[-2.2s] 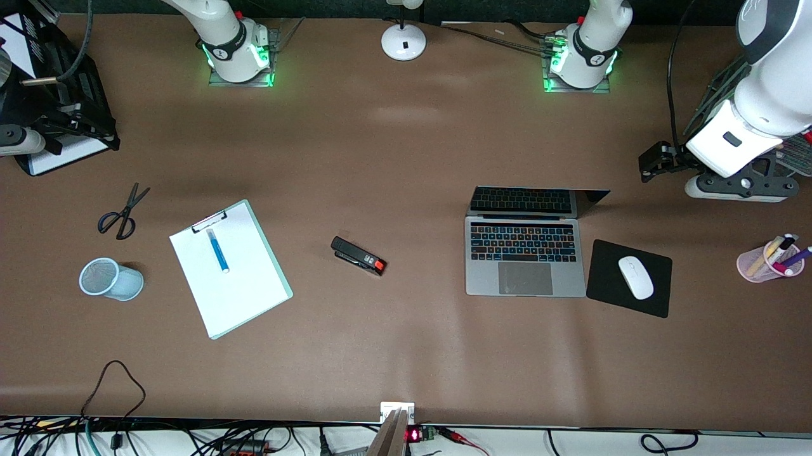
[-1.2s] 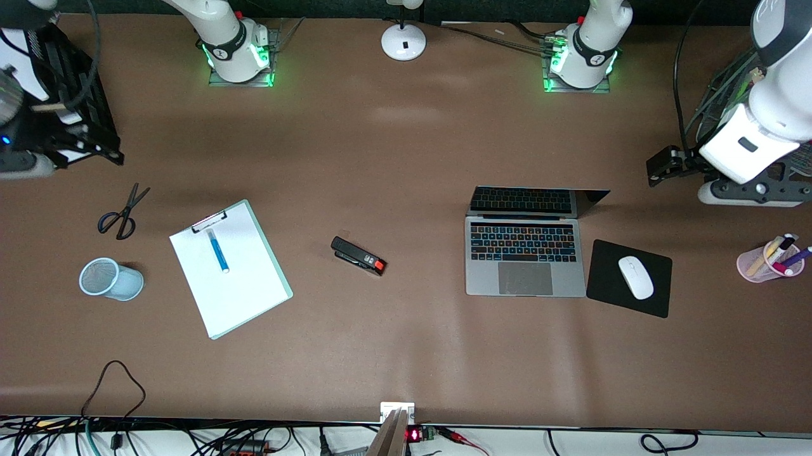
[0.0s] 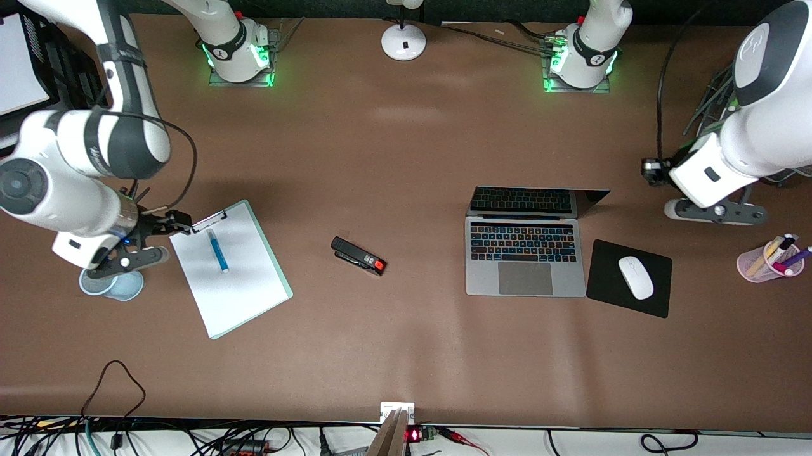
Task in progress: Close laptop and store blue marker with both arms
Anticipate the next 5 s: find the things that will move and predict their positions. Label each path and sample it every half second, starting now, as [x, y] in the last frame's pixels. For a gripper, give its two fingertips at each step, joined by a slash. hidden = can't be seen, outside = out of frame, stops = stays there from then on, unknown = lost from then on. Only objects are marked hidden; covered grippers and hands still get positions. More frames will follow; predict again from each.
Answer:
blue marker: [218, 251] [218, 251] [218, 251] [218, 251] [218, 251] [218, 251] [218, 251] [178, 254] [128, 264] [102, 272] [98, 271]
robot's left gripper: [649, 182]/[654, 183] [588, 153]/[588, 153] [553, 148]/[554, 148] [540, 181]/[540, 181] [540, 216]/[540, 216] [542, 254]/[543, 254] [537, 276]/[537, 277] [533, 283]/[533, 283] [543, 285]/[543, 285] [584, 249]/[585, 249] [600, 213]/[628, 215]
robot's right gripper: [144, 243]/[185, 231] [179, 255]/[209, 243] [198, 263]/[219, 251] [207, 267]/[223, 257] [213, 268]/[226, 260] [215, 271]/[225, 264] [219, 273]/[226, 269] [193, 284]/[199, 280] [133, 289]/[140, 284] [89, 285]/[95, 277] [77, 270]/[82, 262]

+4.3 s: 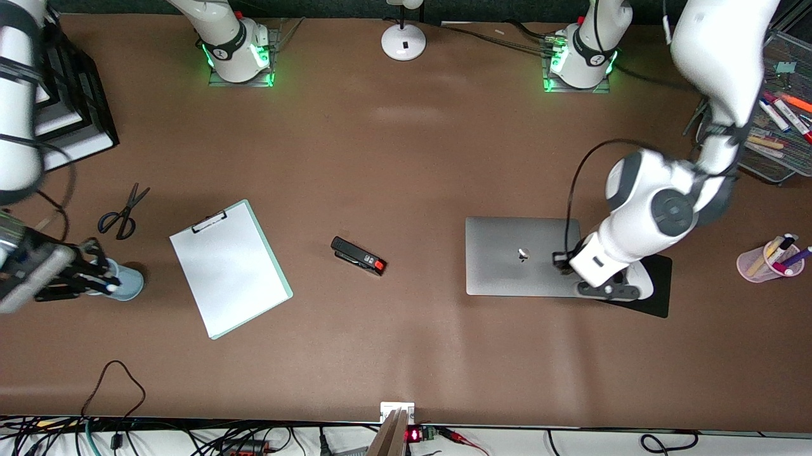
robot's left gripper: [562, 272]/[562, 272] [597, 225]/[608, 226] [622, 198]/[668, 206] [640, 198]/[691, 205] [662, 179]/[714, 183] [656, 174]/[708, 179] [660, 178]/[713, 186] stops
robot's right gripper: [110, 290]/[116, 284] [77, 275]/[82, 267] [84, 270]/[89, 262] [92, 278]/[102, 263] [79, 288]/[100, 252] [62, 282]/[93, 254] [71, 247]/[115, 231] [81, 215]/[128, 208] [77, 200]/[125, 198] [48, 202]/[98, 202] [38, 201]/[88, 202]

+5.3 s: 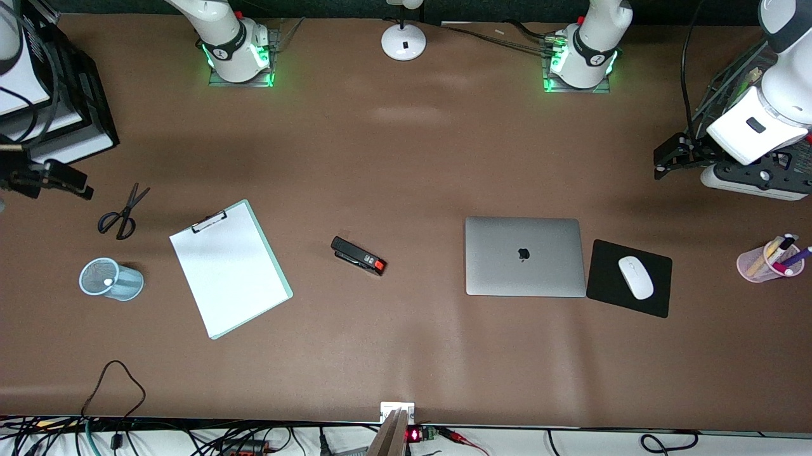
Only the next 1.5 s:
robot's right gripper: [39, 194]/[88, 195] [36, 156]/[85, 158] [41, 155]/[91, 157] [41, 155]/[92, 157]

